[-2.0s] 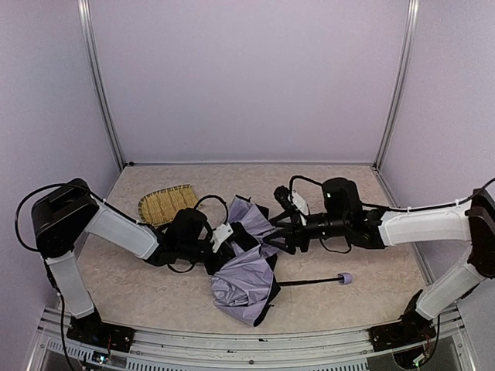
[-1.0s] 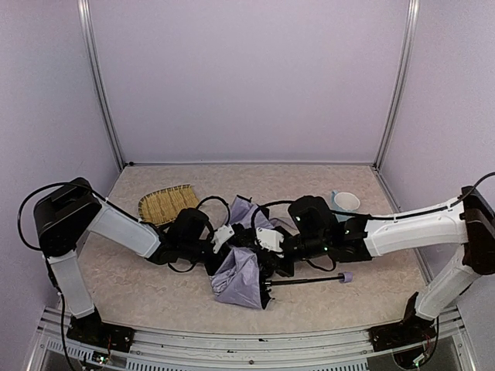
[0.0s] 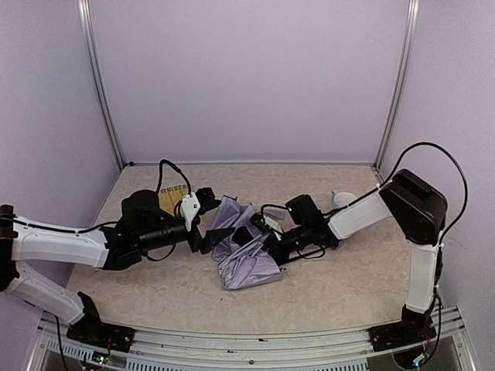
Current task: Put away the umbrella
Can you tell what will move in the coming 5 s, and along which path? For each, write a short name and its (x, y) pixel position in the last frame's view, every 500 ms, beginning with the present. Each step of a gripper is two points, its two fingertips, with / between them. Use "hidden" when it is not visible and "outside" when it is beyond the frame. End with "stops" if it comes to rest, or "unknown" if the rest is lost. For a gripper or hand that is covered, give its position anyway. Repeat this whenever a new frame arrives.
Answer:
lavender folding umbrella: (254, 246) (254, 244) (254, 241) (254, 241) (252, 238) (254, 238) (254, 237) (255, 238) (259, 244) (266, 256) (276, 256)
robot's left gripper: (221, 204)/(234, 230) (238, 255)/(241, 291) (243, 256)/(246, 270) (240, 263)/(241, 269) (240, 258)/(241, 262) (242, 259)/(243, 263) (241, 260)/(241, 263) (224, 242)/(226, 252) (220, 246)/(224, 274) (238, 258)/(239, 286) (249, 261)/(249, 280)
robot's right gripper: (255, 259)/(255, 258) (255, 259)/(255, 259) (257, 261)/(259, 258) (279, 256)/(293, 241) (265, 292)/(266, 256) (255, 271)/(251, 239) (252, 268)/(249, 244) (252, 266)/(252, 252) (254, 275)/(254, 265) (255, 284)/(253, 279) (262, 282)/(259, 277)

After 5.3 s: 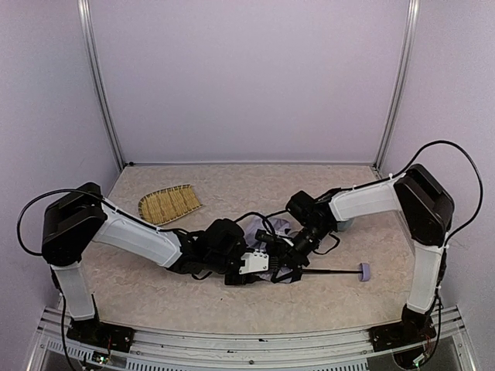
lavender folding umbrella: (283, 255) (284, 250) (283, 249) (275, 253) (268, 257) (273, 256) (282, 255) (288, 253) (287, 251) (282, 250) (276, 249)
robot's left gripper: (261, 264)/(260, 278) (261, 262)/(261, 274) (260, 262)/(260, 272) (254, 260)/(254, 273) (223, 241)/(226, 266) (242, 252)/(242, 281) (257, 256)/(255, 279) (267, 257)/(268, 270) (266, 258)/(266, 268) (265, 259)/(264, 266) (256, 253)/(253, 267)
robot's right gripper: (272, 281)/(272, 272) (289, 254)/(294, 236) (280, 278)/(281, 250) (274, 269)/(275, 259) (273, 279)/(273, 272) (270, 282)/(269, 278) (275, 280)/(275, 275) (287, 276)/(291, 264) (288, 270)/(291, 246) (280, 276)/(280, 251) (271, 265)/(272, 257)

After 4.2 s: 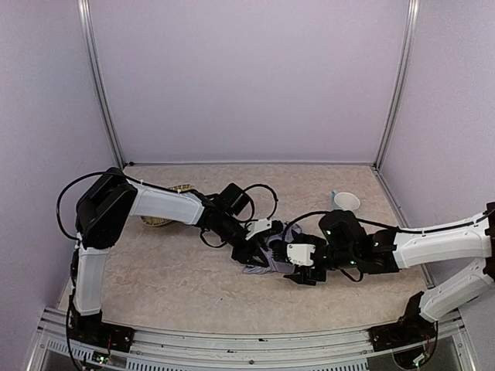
lavender folding umbrella: (286, 250) (280, 250) (274, 249) (271, 259) (271, 285) (273, 282) (273, 281) (270, 279) (275, 279) (282, 278) (264, 223)
light blue mug: (344, 211) hidden hidden hidden (344, 211) (344, 211) (344, 211) (344, 211) (344, 211) (344, 211) (342, 199)
robot's left gripper: (266, 258)/(266, 267) (264, 259)/(263, 266) (240, 242)/(239, 261) (238, 243)/(239, 275) (250, 262)/(246, 292) (258, 271)/(256, 288) (256, 271)/(254, 285) (250, 268)/(250, 283) (253, 268)/(255, 289) (264, 278)/(265, 286) (242, 225)/(246, 234)
robot's right gripper: (285, 276)/(287, 248) (276, 269)/(277, 252) (268, 267)/(268, 258) (264, 276)/(263, 270) (268, 291)/(268, 288) (275, 286)/(277, 271) (279, 285)/(281, 254) (261, 280)/(262, 253) (279, 254)/(285, 226) (286, 244)/(297, 219) (292, 233)/(302, 204)

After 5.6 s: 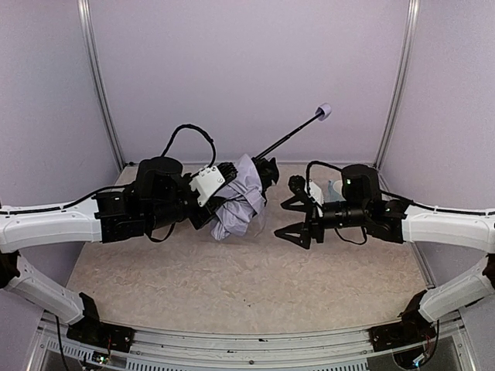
lavender folding umbrella: (251, 189) (254, 188) (252, 180) (244, 166) (257, 205) (280, 239) (269, 240) (249, 224) (243, 237) (244, 247) (243, 240)
robot's left gripper: (221, 187)/(228, 196) (224, 186)/(230, 196) (220, 177)/(226, 187) (223, 159)/(230, 167) (233, 212)/(234, 224) (261, 247)/(256, 258) (238, 239)/(236, 249) (218, 219)/(221, 227) (216, 231)/(219, 241) (221, 235)/(222, 245) (211, 201)/(222, 238)
robot's right gripper: (276, 233)/(283, 205) (264, 238)/(266, 217) (261, 239)/(261, 239) (243, 256)/(243, 255) (265, 197)/(265, 196) (273, 194)/(273, 194) (282, 221)/(282, 221) (293, 240)/(297, 224) (277, 201)/(283, 172) (279, 233)/(279, 222) (285, 227)/(285, 224)

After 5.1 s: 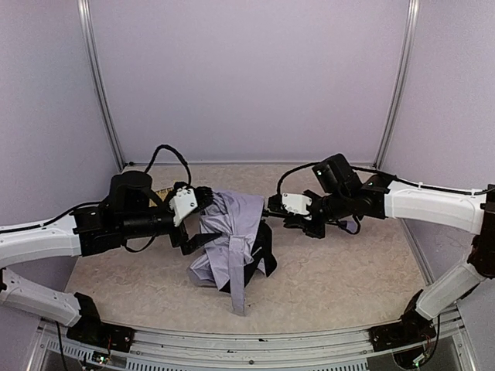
lavender folding umbrella: (243, 240) (252, 194) (257, 206) (265, 198) (275, 170) (273, 162) (276, 158) (284, 151) (277, 168) (247, 217) (247, 258)
robot's left gripper: (207, 195)/(220, 233) (191, 178)/(205, 205) (223, 209)/(230, 229) (187, 176)/(206, 197) (231, 206)/(235, 233) (274, 198)/(277, 225) (275, 219)/(274, 229) (258, 219)/(258, 220) (236, 219)/(236, 219) (229, 218)/(229, 218) (241, 209)/(241, 209)
robot's right gripper: (286, 224)/(286, 222) (294, 192)/(295, 190) (290, 217)/(290, 214) (322, 185)/(323, 182) (322, 171)/(323, 168) (315, 165)/(316, 163) (314, 166)/(316, 163) (333, 157)/(335, 155) (321, 177)/(322, 174) (297, 239)/(296, 236) (295, 284)/(295, 282)

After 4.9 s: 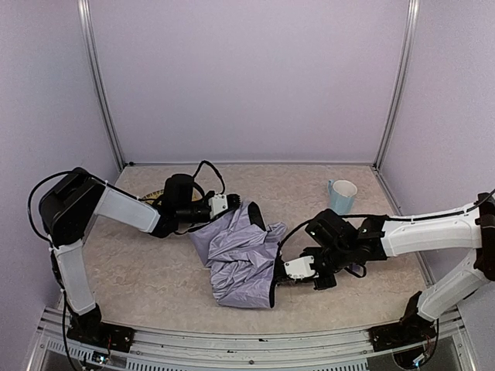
lavender folding umbrella: (247, 257) (248, 260) (249, 260) (249, 259) (249, 259) (253, 259) (252, 273) (254, 261) (252, 255) (252, 251) (252, 247)
robot's left gripper: (241, 210)/(241, 210) (236, 183)/(241, 195) (205, 157)/(219, 169) (217, 225)/(228, 234) (201, 201)/(217, 209) (244, 218)/(244, 218) (275, 250)/(275, 250) (245, 198)/(258, 213) (236, 198)/(241, 226) (238, 254)/(239, 290) (238, 263)/(240, 272)
robot's right gripper: (296, 283)/(296, 280) (293, 289)/(293, 287) (294, 288)/(293, 286) (293, 286)/(292, 284) (293, 286)/(293, 284) (292, 287)/(292, 285) (291, 288)/(291, 285) (293, 287)/(293, 285) (292, 286)/(291, 284) (290, 286)/(290, 284) (291, 282)/(290, 268)

